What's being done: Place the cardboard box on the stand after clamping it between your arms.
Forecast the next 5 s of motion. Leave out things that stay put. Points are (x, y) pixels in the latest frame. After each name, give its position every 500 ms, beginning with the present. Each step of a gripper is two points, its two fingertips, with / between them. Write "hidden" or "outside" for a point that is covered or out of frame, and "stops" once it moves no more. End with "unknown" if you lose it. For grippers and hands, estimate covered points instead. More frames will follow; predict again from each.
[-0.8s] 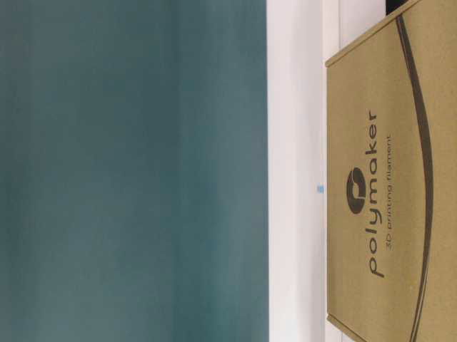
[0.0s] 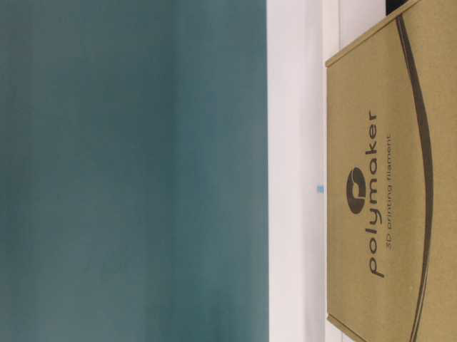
brown Polymaker cardboard box: (437, 190) (437, 190) (437, 190) (438, 192) (437, 196) (337, 212) (303, 211) (292, 205) (283, 199) (276, 194) (269, 189)
left gripper: outside outside outside outside outside outside outside outside (258, 329)/(262, 334) (257, 312)/(261, 317) (256, 296)/(259, 300)
right gripper: outside outside outside (423, 34)/(428, 27) (424, 36)/(430, 29) (316, 31)/(323, 23) (284, 38)/(290, 30) (277, 49)/(283, 42) (274, 58)/(280, 51) (276, 63)/(283, 58) (278, 69)/(286, 64)

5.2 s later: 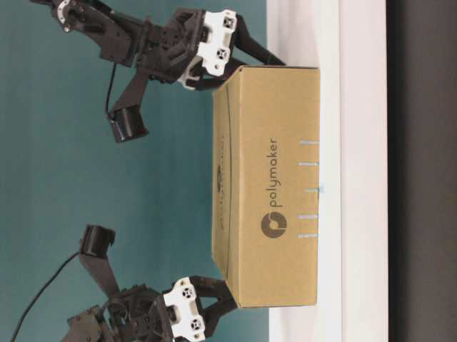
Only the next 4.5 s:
left gripper: (256, 289)/(258, 294) (256, 292)/(258, 296) (246, 308)/(250, 313) outside outside outside outside outside outside outside
right gripper: (278, 71)/(287, 67) (278, 73)/(287, 68) (275, 58)/(283, 53) (200, 42)/(216, 37) outside outside outside outside outside outside

